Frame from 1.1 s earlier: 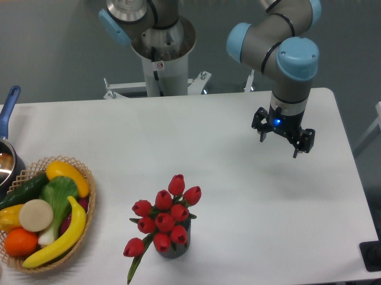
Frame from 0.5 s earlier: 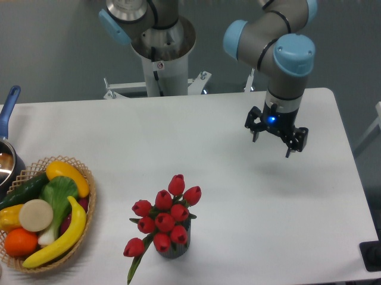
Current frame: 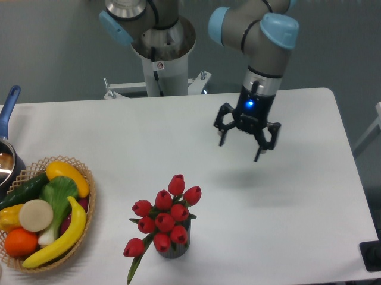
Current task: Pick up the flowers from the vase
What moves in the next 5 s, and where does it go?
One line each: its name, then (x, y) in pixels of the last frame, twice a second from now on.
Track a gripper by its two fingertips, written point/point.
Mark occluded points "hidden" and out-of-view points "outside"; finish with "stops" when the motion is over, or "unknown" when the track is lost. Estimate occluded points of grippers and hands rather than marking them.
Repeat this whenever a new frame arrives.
bunch of red tulips: (165, 221) (165, 221) (165, 221) (165, 221) (165, 221) (163, 221) (160, 220) (164, 217) (170, 213) (175, 205) (176, 191)
gripper: (250, 160)/(218, 146) (219, 165)/(187, 145) (206, 196)/(175, 171) (190, 216)/(162, 188) (192, 229)/(164, 200) (174, 235)/(149, 205) (156, 229)/(153, 224) (163, 223)/(163, 223) (167, 219)/(167, 219) (167, 214)/(167, 214) (164, 201)/(164, 201)

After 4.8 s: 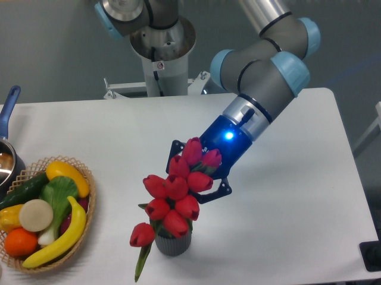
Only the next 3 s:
bunch of red tulips: (176, 195) (174, 182) (214, 168) (272, 167) (291, 187) (285, 182) (290, 173)
gripper: (167, 205)/(167, 205) (163, 197)/(163, 197) (195, 185)/(195, 185) (266, 187)/(264, 186) (284, 198)/(283, 198) (283, 182)/(283, 182) (293, 165)/(290, 164)

